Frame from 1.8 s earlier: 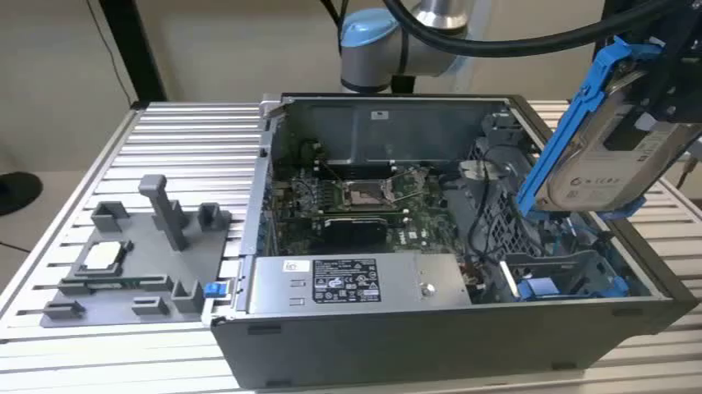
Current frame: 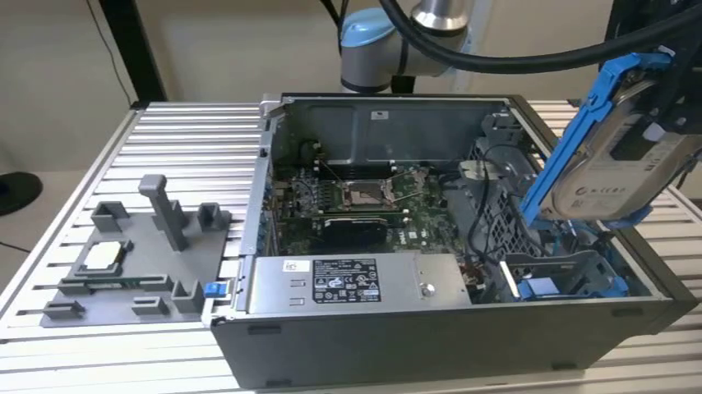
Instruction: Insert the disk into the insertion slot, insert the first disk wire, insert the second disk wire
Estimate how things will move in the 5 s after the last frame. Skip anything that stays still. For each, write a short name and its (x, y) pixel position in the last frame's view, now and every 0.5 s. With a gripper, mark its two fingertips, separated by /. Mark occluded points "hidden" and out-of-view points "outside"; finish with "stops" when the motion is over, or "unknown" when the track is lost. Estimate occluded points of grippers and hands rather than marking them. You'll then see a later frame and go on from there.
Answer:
hard disk in blue caddy: (627, 146) (627, 154) (627, 162) (627, 170) (627, 178) (627, 184) (626, 188) (626, 191) (625, 194) (624, 196) (621, 199)
gripper: (612, 144)/(612, 144) (616, 156)/(616, 156) (613, 163)/(613, 163) (610, 172)/(610, 172) (611, 179)/(611, 179) (612, 188)/(612, 188) (612, 194)/(612, 194) (612, 196)/(612, 196) (612, 196)/(612, 196) (611, 197)/(611, 197) (608, 201)/(608, 201)

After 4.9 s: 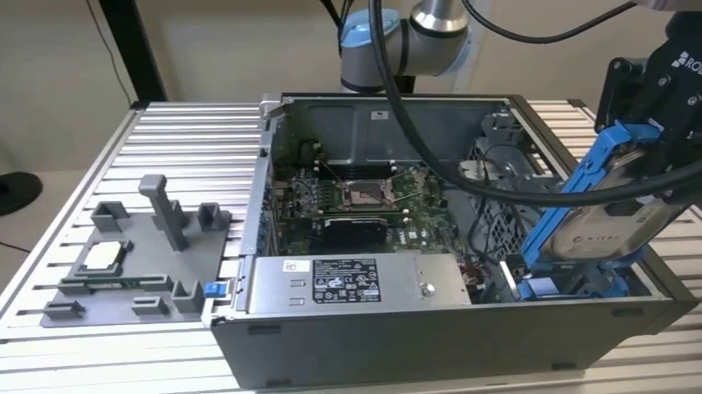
hard disk in blue caddy: (622, 198) (616, 204) (611, 209) (608, 211) (606, 212) (603, 214) (601, 216) (599, 217) stops
gripper: (609, 200)/(609, 200) (605, 206)/(605, 206) (600, 210)/(600, 210) (598, 210)/(598, 210) (595, 210)/(595, 210) (591, 213)/(591, 213) (589, 213)/(589, 213) (587, 214)/(587, 214) stops

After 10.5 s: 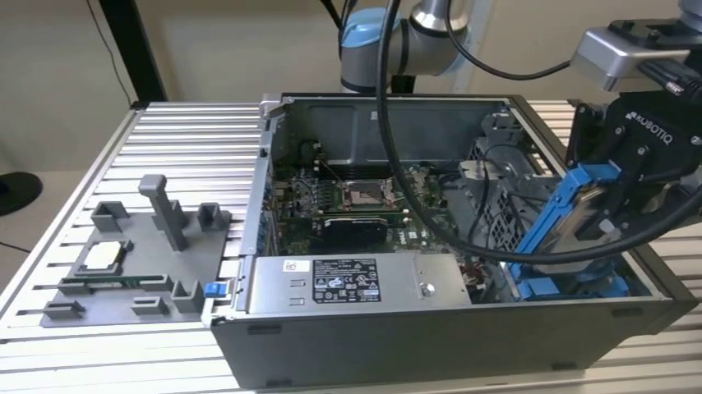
hard disk in blue caddy: (590, 231) (584, 238) (578, 244) (576, 248) stops
gripper: (579, 225)/(579, 225) (574, 231)/(574, 231) (570, 237)/(570, 237) (566, 242)/(566, 242) (566, 243)/(566, 243) (566, 243)/(566, 243) (566, 243)/(566, 243) (551, 208)/(596, 268) (550, 204)/(600, 271) (550, 204)/(600, 271) (566, 243)/(566, 243)

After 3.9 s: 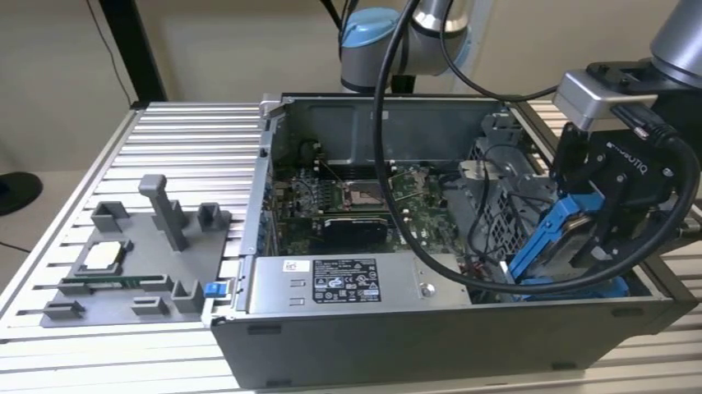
hard disk in blue caddy: (574, 255) (574, 254) (574, 253) (574, 252) (574, 251) (572, 249) (571, 248) (569, 248) (566, 252) (563, 257) (557, 265)
gripper: (550, 204)/(600, 271) (550, 204)/(600, 271) (564, 239)/(570, 246) (566, 243)/(566, 243) (566, 242)/(566, 242) (566, 239)/(566, 239) (563, 236)/(563, 236) (561, 236)/(561, 236) (558, 240)/(558, 240) (555, 245)/(555, 245) (553, 247)/(553, 247)

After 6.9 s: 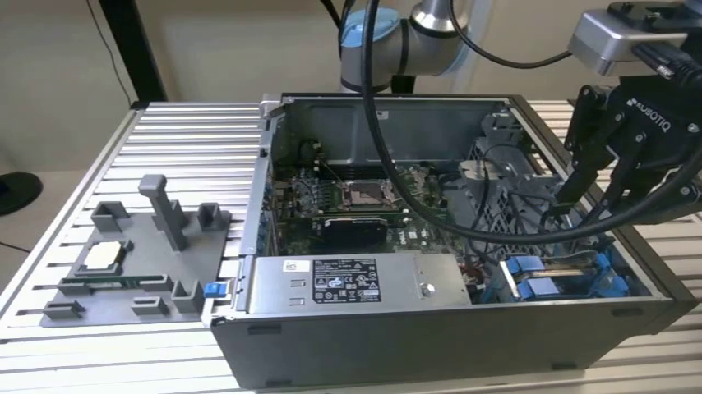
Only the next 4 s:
gripper: (561, 173)/(611, 242) (561, 173)/(611, 241) (564, 169)/(614, 237) (568, 162)/(620, 230) (568, 160)/(621, 229) (568, 160)/(621, 228) (567, 163)/(619, 230) (564, 166)/(615, 233) (558, 164)/(606, 227)

